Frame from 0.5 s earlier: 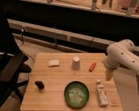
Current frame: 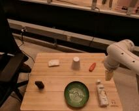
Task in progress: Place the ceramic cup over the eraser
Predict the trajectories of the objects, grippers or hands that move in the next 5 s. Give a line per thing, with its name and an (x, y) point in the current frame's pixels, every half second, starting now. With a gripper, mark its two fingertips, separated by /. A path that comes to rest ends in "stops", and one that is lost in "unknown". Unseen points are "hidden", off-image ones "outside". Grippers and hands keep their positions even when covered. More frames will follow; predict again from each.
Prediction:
robot's right gripper: (107, 80)/(103, 64) (107, 80)/(103, 64) (107, 80)/(103, 64) (107, 80)/(103, 64) (106, 78)/(102, 63) (104, 76)/(100, 61) (102, 75)/(98, 60) (100, 73)/(96, 59) (98, 72)/(94, 58) (95, 71)/(91, 58) (93, 70)/(89, 57)

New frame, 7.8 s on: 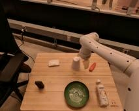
robot's right gripper: (86, 69)/(79, 58) (85, 68)/(78, 57) (82, 62)/(74, 52) (80, 62)/(72, 53) (81, 64)/(72, 56) (82, 67)/(74, 59) (82, 68)/(74, 60) (80, 65)/(76, 61) (78, 61)/(77, 60) (78, 59)/(77, 59) (80, 61)/(75, 57)

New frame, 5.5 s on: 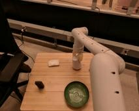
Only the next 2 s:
robot's right gripper: (82, 64)/(73, 57) (80, 61)/(73, 57) (80, 62)/(72, 57) (80, 66)/(70, 59) (79, 65)/(69, 59)

